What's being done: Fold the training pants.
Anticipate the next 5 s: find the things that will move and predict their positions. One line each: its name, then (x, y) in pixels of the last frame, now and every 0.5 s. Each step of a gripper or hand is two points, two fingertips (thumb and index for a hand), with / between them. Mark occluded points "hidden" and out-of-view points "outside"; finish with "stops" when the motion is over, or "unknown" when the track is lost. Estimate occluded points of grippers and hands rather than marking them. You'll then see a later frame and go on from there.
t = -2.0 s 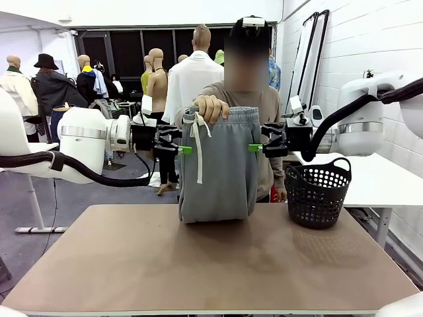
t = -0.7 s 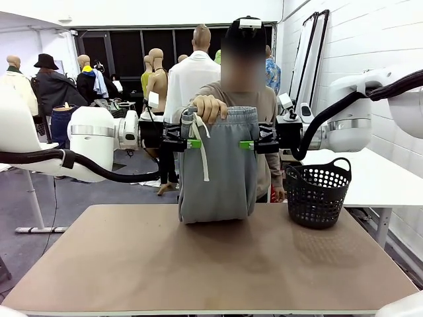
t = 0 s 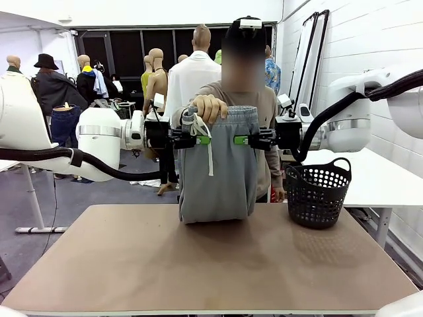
hand on the left: (218, 118)/(224, 118) (218, 118)/(223, 119) (219, 118)/(223, 118) (223, 113)/(222, 105) (227, 108)/(220, 93) outside outside outside outside outside outside
robot's left gripper: (209, 140)/(209, 136) (210, 139)/(209, 139) (210, 146)/(210, 146) (209, 141)/(209, 141) stops

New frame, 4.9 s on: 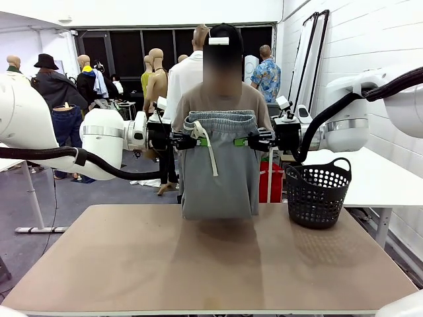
gray training pants: (220, 165) (220, 163) (220, 164) (219, 165) (221, 167) (222, 169) (221, 171) stops
hand on the right: outside outside outside (254, 172)/(255, 180) outside outside outside outside outside outside (246, 126)/(241, 125)

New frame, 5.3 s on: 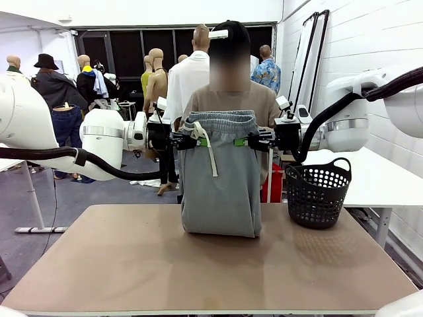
hand on the left: outside outside outside outside (197, 115)/(200, 111) (199, 114)/(200, 115) (205, 114)/(205, 114) (214, 115)/(217, 107) (221, 116)/(225, 106) (221, 120)/(225, 123) (221, 121)/(225, 125)
hand on the right: outside outside (249, 124)/(247, 124) (251, 121)/(250, 119) (251, 115)/(249, 111) (249, 115)/(247, 111) (245, 115)/(241, 114) (236, 116)/(231, 122) (229, 116)/(223, 127) (233, 116)/(227, 115) (242, 94)/(248, 72)

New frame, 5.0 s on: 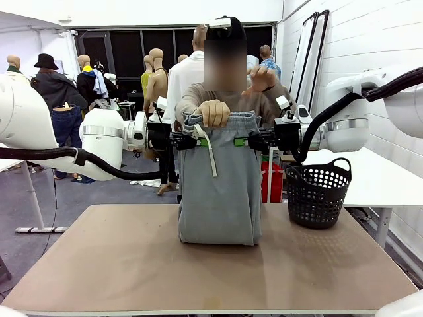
hand on the right: (242, 94)/(248, 72) outside (276, 188)/(281, 191) (275, 191)/(280, 194) (274, 195)/(278, 197) (272, 195)/(275, 198) stops
robot's left gripper: (209, 142)/(209, 141) (209, 142)/(209, 141) (209, 142)/(209, 141) (209, 142)/(209, 141) (209, 142)/(209, 140) (207, 144)/(206, 137) (200, 148)/(198, 139) (187, 146)/(185, 136) (172, 145)/(170, 135) (169, 146)/(168, 135) (175, 149)/(176, 137)
robot's right gripper: (234, 141)/(234, 142) (234, 141)/(234, 142) (234, 141)/(234, 142) (234, 141)/(234, 142) (234, 141)/(234, 142) (236, 137)/(236, 144) (243, 135)/(244, 143) (262, 138)/(261, 146) (275, 135)/(273, 143) (273, 135)/(271, 143) (270, 134)/(267, 141)

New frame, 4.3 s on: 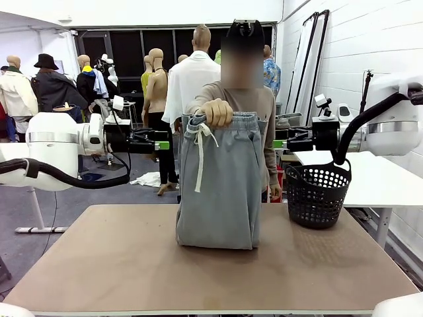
robot's left gripper: (169, 146)/(168, 135) (172, 147)/(171, 135) (181, 150)/(182, 138) (185, 150)/(187, 138) (187, 151)/(189, 140) (185, 149)/(185, 137) (185, 146)/(183, 132) (193, 150)/(192, 137) (200, 147)/(200, 135) (204, 148)/(203, 136) (206, 149)/(206, 137)
robot's right gripper: (274, 135)/(272, 143) (272, 134)/(269, 141) (266, 137)/(263, 144) (263, 140)/(260, 147) (260, 143)/(257, 150) (260, 141)/(257, 149) (259, 142)/(256, 149) (257, 141)/(254, 148) (248, 139)/(246, 146) (243, 140)/(243, 146) (247, 140)/(249, 144)

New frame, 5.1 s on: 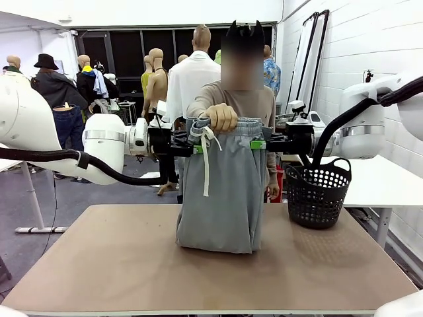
hand on the left: (228, 125)/(233, 128) (229, 126)/(234, 129) (230, 126)/(235, 129) (231, 125)/(235, 129) (231, 125)/(236, 128) (231, 124)/(236, 128) (231, 124)/(236, 128) (231, 124)/(235, 128) (231, 127)/(235, 131) (232, 127)/(236, 131) (241, 117)/(241, 110)
robot's left gripper: (207, 149)/(206, 138) (210, 150)/(209, 139) (213, 148)/(212, 137) (219, 147)/(218, 138) (220, 147)/(219, 139) (223, 145)/(219, 138) (227, 142)/(225, 137) (227, 140)/(227, 139) (223, 145)/(223, 145) stops
robot's right gripper: (248, 140)/(250, 144) (249, 141)/(252, 146) (244, 148)/(247, 152) (242, 146)/(243, 150) (240, 141)/(241, 146) (238, 141)/(239, 146) (238, 140)/(238, 145) (237, 142)/(237, 143) (233, 148)/(233, 148) stops

